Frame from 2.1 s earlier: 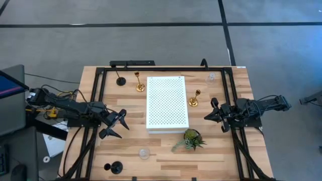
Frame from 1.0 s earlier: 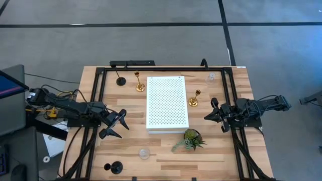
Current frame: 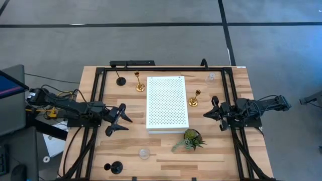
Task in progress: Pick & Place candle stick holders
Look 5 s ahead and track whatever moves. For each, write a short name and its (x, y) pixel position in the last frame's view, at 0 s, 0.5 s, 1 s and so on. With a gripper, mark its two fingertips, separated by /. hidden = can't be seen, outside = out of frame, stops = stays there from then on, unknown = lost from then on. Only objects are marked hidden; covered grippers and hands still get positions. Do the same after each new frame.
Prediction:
robot's left gripper: (133, 122)/(129, 129) (133, 120)/(133, 121) (133, 120)/(133, 120) (134, 108)/(134, 108) (134, 98)/(134, 98) (127, 90)/(127, 90) (115, 85)/(115, 85) (115, 86)/(115, 86) (116, 83)/(116, 83) (112, 79)/(113, 79) (114, 80)/(115, 80)
robot's right gripper: (203, 115)/(203, 115) (203, 113)/(203, 113) (203, 113)/(203, 113) (202, 108)/(202, 108) stops

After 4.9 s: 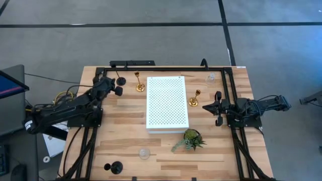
black candlestick holder: (119, 76) (119, 76) (119, 76) (118, 76) (118, 76) (118, 77) (120, 78) (121, 75) (122, 70) (129, 69) (145, 75)
robot's left gripper: (114, 79)/(114, 79) (111, 78)/(115, 80) (109, 72)/(117, 74) (111, 71)/(118, 73) (113, 72)/(115, 72) (118, 74)/(118, 74) (121, 75)/(122, 76) (121, 73)/(121, 73) (120, 66)/(120, 66) (131, 71)/(131, 71) (145, 75)/(146, 75)

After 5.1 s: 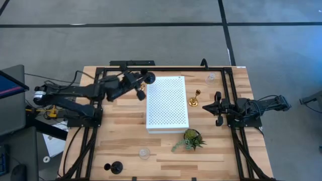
black candlestick holder: (148, 76) (151, 77) (155, 77) (156, 77) stops
robot's left gripper: (148, 73)/(148, 73) (150, 70)/(150, 70) (155, 74)/(155, 74) (156, 75)/(156, 75) (156, 75)/(157, 76) (156, 75)/(157, 76) (156, 74)/(157, 77) (155, 72)/(158, 78) (153, 71)/(156, 78) (147, 70)/(150, 77) (144, 80)/(145, 87)

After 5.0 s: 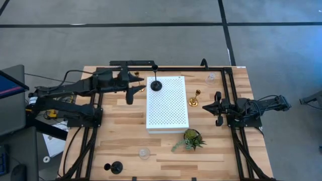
robot's left gripper: (144, 80)/(145, 87) (143, 95)/(143, 98) (135, 95)/(135, 95) (133, 95)/(133, 95) (131, 95)/(131, 96) (131, 95)/(131, 96) (130, 92)/(130, 93) (132, 89)/(132, 89) (136, 89)/(136, 89) (136, 88)/(136, 88) (134, 85)/(136, 87)

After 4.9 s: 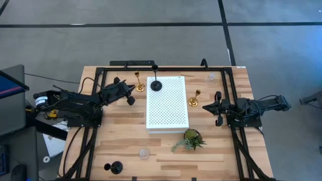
gold candlestick holder: (139, 82) (139, 82) (139, 82) (139, 82) (139, 82) (138, 84) (138, 86) (137, 87) (135, 88) (137, 89) (149, 101)
robot's left gripper: (134, 85)/(135, 87) (133, 80)/(136, 84) (138, 79)/(141, 83) (137, 77)/(139, 80) (138, 78)/(139, 79) (140, 80)/(141, 80) (137, 83)/(137, 83) (137, 85)/(137, 85) (134, 84)/(135, 85) (136, 84)/(136, 85) (150, 97)/(150, 97)

